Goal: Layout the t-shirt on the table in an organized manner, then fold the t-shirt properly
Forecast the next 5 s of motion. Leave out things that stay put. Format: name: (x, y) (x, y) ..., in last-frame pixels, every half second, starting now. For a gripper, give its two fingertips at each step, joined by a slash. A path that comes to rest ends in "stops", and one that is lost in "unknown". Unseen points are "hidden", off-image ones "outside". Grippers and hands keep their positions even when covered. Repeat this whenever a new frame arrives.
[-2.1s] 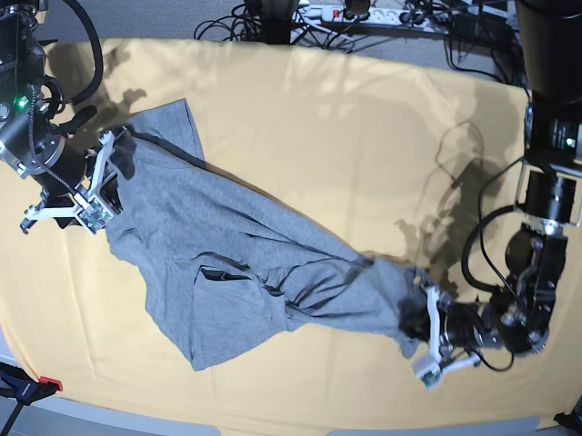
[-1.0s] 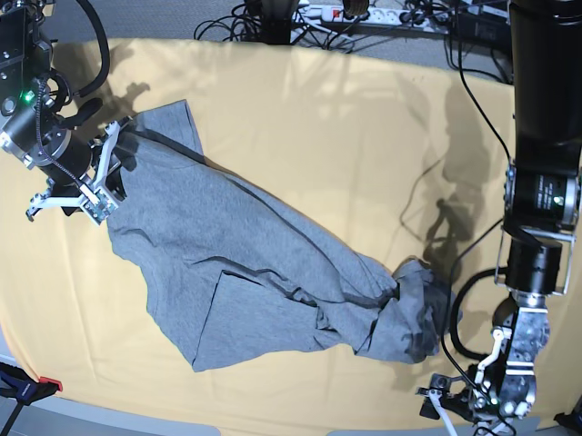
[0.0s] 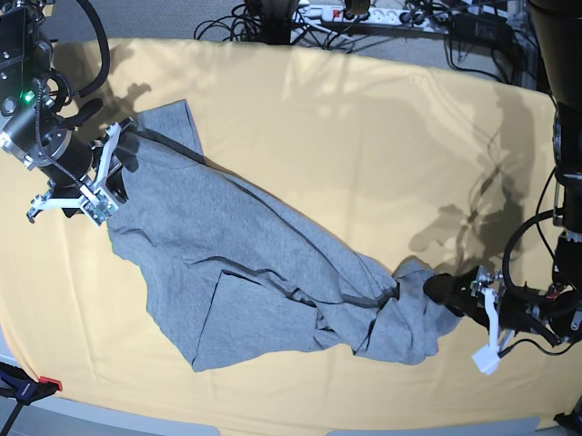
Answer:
grey t-shirt: (256, 257) (256, 257) (254, 257) (256, 261) (266, 269) (269, 273) (259, 262) stops
robot's left gripper: (446, 309)/(426, 297) (442, 293)/(419, 280) (400, 291)/(399, 291) (455, 377)/(454, 377) (473, 423)/(472, 422) outside outside (457, 371)/(424, 357) (474, 313)/(444, 303) (463, 288)/(431, 280) (438, 306)/(404, 297)

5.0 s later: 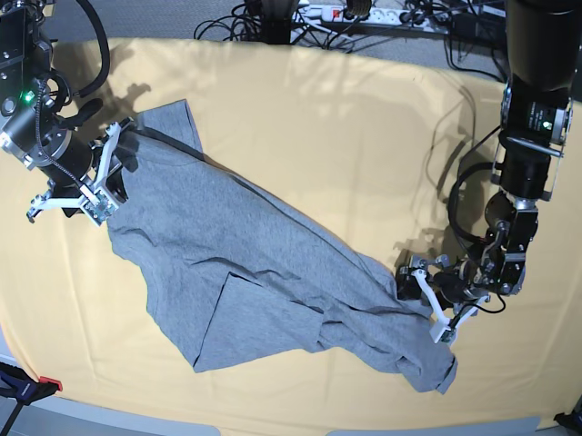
grey t-shirt: (259, 262) (259, 262) (259, 262) (266, 259) (273, 256) (280, 253) stops
robot's left gripper: (438, 306)/(404, 297) (464, 318)/(428, 309) (432, 308)/(431, 307) (460, 264)/(459, 263) (488, 261)/(487, 261) (512, 253)/(512, 252) (503, 218)/(502, 218) stops
robot's right gripper: (128, 200)/(114, 213) (128, 200)/(114, 213) (128, 200)/(114, 212) (136, 195)/(122, 209) (131, 173)/(102, 194) (151, 160)/(121, 173) (120, 172)/(91, 168) (145, 174)/(140, 175) (138, 168)/(103, 171) (158, 175)/(125, 174) (173, 168)/(170, 169)

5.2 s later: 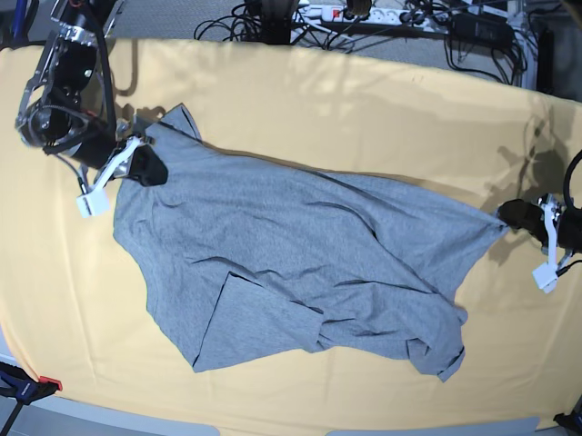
grey t-shirt: (282, 250) (274, 262) (272, 257) (272, 257) (272, 257) (272, 257) (271, 256) (270, 247) (269, 236) (270, 226) (272, 217)
robot's left gripper: (503, 219)/(503, 219) (496, 266)/(495, 266) (467, 254)/(467, 254) (470, 253)/(469, 253) (469, 254)/(468, 253) (469, 254)/(468, 253) (469, 254)/(468, 253) (464, 233)/(463, 233) (482, 231)/(481, 231) (467, 192)/(467, 191) (497, 191)/(496, 190)
robot's right gripper: (165, 185)/(163, 185) (126, 230)/(124, 231) (120, 225)/(88, 235) (147, 190)/(128, 212) (181, 156)/(162, 181) (183, 129)/(160, 153) (167, 135)/(166, 137) (147, 129)/(145, 132) (149, 94)/(148, 97) (149, 74)/(147, 76) (142, 62)/(141, 64)

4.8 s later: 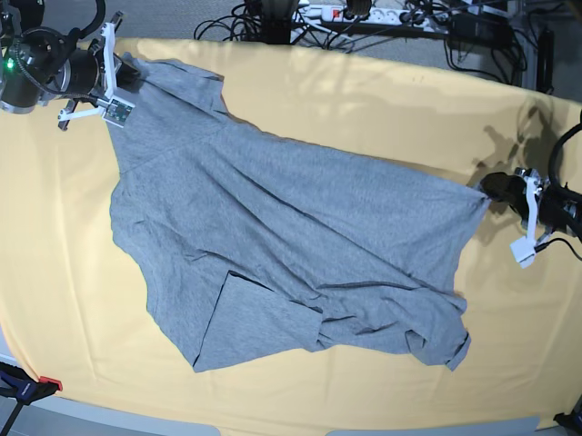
grey t-shirt: (271, 221) (274, 212) (280, 205) (284, 202) stops
robot's left gripper: (486, 191)/(485, 191) (487, 173)/(487, 173) (502, 163)/(501, 162) (499, 128)/(499, 127) (517, 148)/(502, 128) (541, 222)/(524, 200) (535, 221)/(519, 199) (519, 220)/(502, 200) stops
robot's right gripper: (139, 72)/(138, 74) (141, 60)/(140, 63) (143, 54)/(142, 56) (144, 51)/(143, 54) (155, 50)/(140, 95) (126, 189)/(94, 227) (96, 302)/(64, 313) (148, 322)/(122, 322) (174, 307)/(145, 302) (182, 307)/(155, 299) (157, 324)/(155, 323)

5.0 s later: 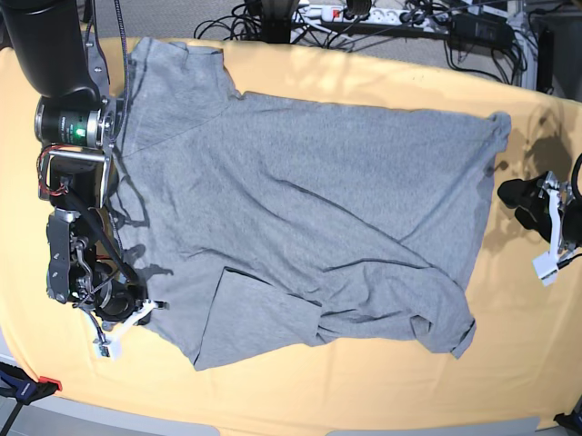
grey t-shirt: (285, 202) (279, 209) (273, 217) (272, 219) stops
robot's left gripper: (516, 219)/(499, 199) (516, 219)/(500, 199) (516, 219)/(500, 199) (516, 219)/(500, 199) (515, 219)/(499, 199) (515, 219)/(499, 199) (515, 219)/(499, 199) (515, 219)/(499, 199) (515, 219)/(499, 199) (523, 236)/(505, 216) (522, 253)/(504, 235)
robot's right gripper: (157, 324)/(155, 323) (110, 314)/(108, 313) (64, 307)/(62, 307) (111, 346)/(80, 340) (151, 308)/(124, 306) (152, 319)/(151, 318) (154, 320)/(153, 320) outside (169, 403)/(168, 403) (139, 327)/(138, 328) (90, 235)/(90, 236)

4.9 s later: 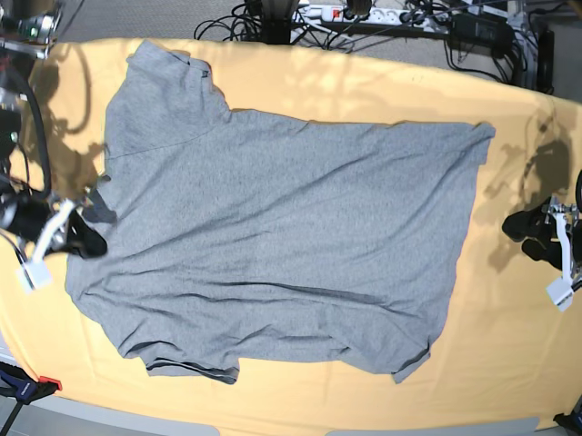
grey t-shirt: (269, 223) (269, 223) (268, 222) (266, 221) (253, 216) (245, 213) (245, 213) (246, 213) (246, 213) (250, 209) (253, 206)
robot's left gripper: (524, 252)/(505, 235) (515, 253)/(497, 235) (516, 253)/(497, 235) (516, 252)/(498, 234) (516, 253)/(497, 235) (516, 251)/(498, 234) (508, 220)/(491, 204) (485, 159)/(470, 148) (437, 149)/(423, 137) (438, 140)/(438, 139) (461, 142)/(460, 142)
robot's right gripper: (105, 257)/(104, 257) (115, 165)/(100, 169) (147, 177)/(126, 174) (129, 167)/(126, 167) (79, 140)/(75, 139) (78, 139)/(65, 137) (33, 155)/(7, 149) (50, 137)/(24, 136) (50, 137)/(24, 136) (56, 139)/(29, 140) (84, 134)/(58, 132)

